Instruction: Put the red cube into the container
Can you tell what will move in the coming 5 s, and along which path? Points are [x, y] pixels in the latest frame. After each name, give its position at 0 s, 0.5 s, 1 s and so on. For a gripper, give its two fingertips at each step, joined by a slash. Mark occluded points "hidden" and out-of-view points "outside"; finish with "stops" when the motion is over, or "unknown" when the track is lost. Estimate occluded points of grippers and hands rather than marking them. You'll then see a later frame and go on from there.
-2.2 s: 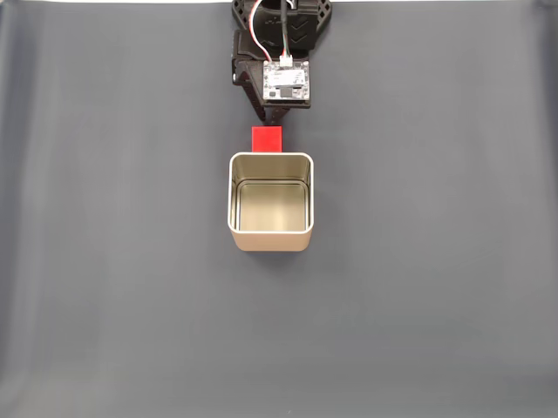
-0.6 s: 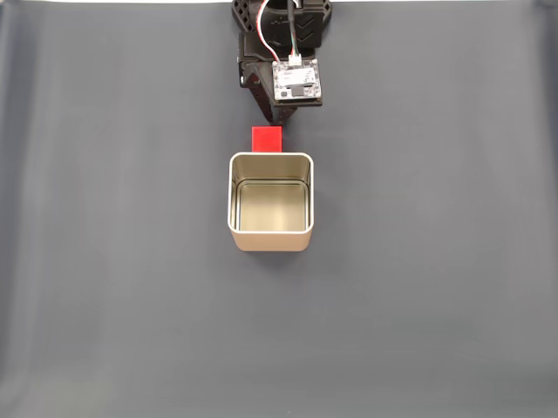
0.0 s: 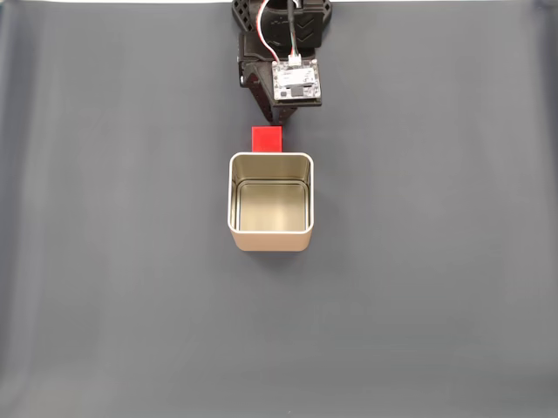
gripper: [276, 104]/[276, 104] [277, 94]/[277, 94] [277, 93]/[277, 93] [265, 96]/[288, 97] [256, 103]/[321, 110] [247, 118]/[322, 124] [243, 130]/[317, 135] [243, 138]/[316, 144] [242, 142]/[314, 148] [241, 147]/[295, 152] [242, 147]/[261, 149]

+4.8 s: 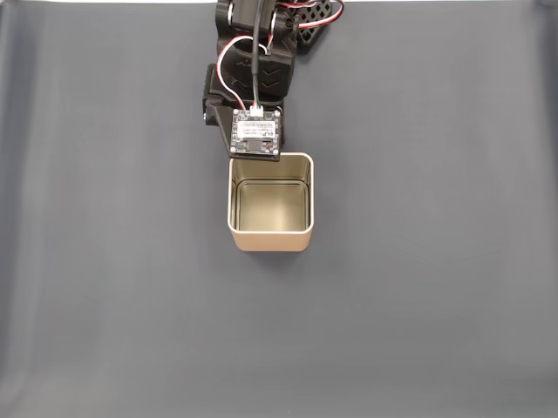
red cube: hidden hidden hidden [267, 126] [270, 117] [273, 124] [273, 153] [272, 175] [271, 182] [279, 207] [281, 217]
gripper: [242, 148]/[269, 151] [243, 146]/[261, 149] [243, 146]/[261, 148] [253, 129]/[272, 131] [258, 111]/[279, 112] [261, 114]/[284, 115] [257, 157]/[281, 159] [257, 182]/[280, 184] [256, 186]/[279, 188] [254, 190]/[302, 195] [254, 191]/[338, 196]

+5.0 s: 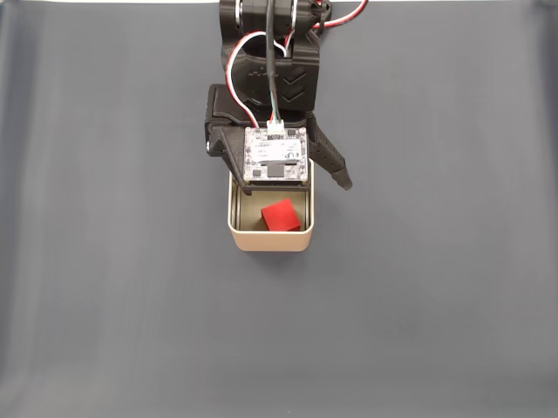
gripper: [254, 191]/[338, 196] [253, 196]/[340, 202] [251, 201]/[302, 205] [210, 167]/[210, 167] [217, 126]/[217, 126] [269, 128]/[269, 128] [279, 119]/[279, 119] [285, 110]/[285, 110] stops

